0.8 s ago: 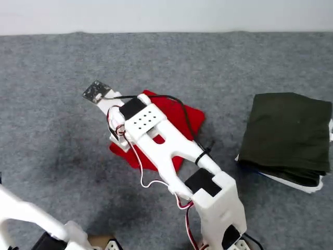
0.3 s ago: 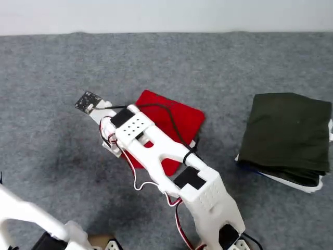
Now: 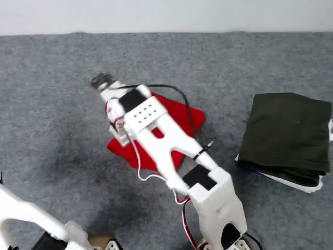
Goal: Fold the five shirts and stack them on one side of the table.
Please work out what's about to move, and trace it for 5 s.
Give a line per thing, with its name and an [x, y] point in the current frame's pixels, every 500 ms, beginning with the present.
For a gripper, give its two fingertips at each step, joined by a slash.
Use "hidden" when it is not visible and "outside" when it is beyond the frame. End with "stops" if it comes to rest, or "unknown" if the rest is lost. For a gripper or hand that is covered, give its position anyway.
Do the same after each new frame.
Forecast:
folded red shirt: [157, 132] [157, 132] [157, 132] [156, 131] [157, 130] [179, 123] [224, 105] [258, 104] [274, 124] [278, 129] [281, 130]
right gripper: [126, 134]/[133, 127] [158, 125]/[174, 121] [163, 124]/[181, 125] [168, 122]/[183, 126] [174, 117]/[181, 119] [195, 104]/[200, 104] [239, 89]/[244, 89] [276, 92]/[281, 94] [296, 115]/[301, 117] [304, 121]/[309, 123] [311, 119]/[316, 122]

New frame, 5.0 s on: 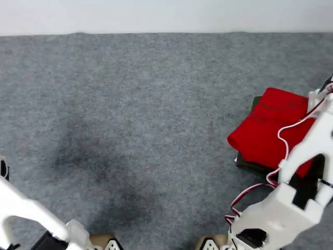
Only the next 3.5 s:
left gripper: outside outside [4, 172]/[10, 172] [37, 164]/[43, 164] [63, 167]/[68, 167] [80, 169]/[85, 169] [92, 170]/[97, 171] [93, 174]/[97, 175]
right gripper: [311, 119]/[316, 122] [316, 122]/[324, 129] [311, 115]/[323, 120] [276, 135]/[290, 140] [257, 159]/[268, 163] [240, 178]/[248, 180] [234, 178]/[240, 179] [234, 182]/[239, 183]

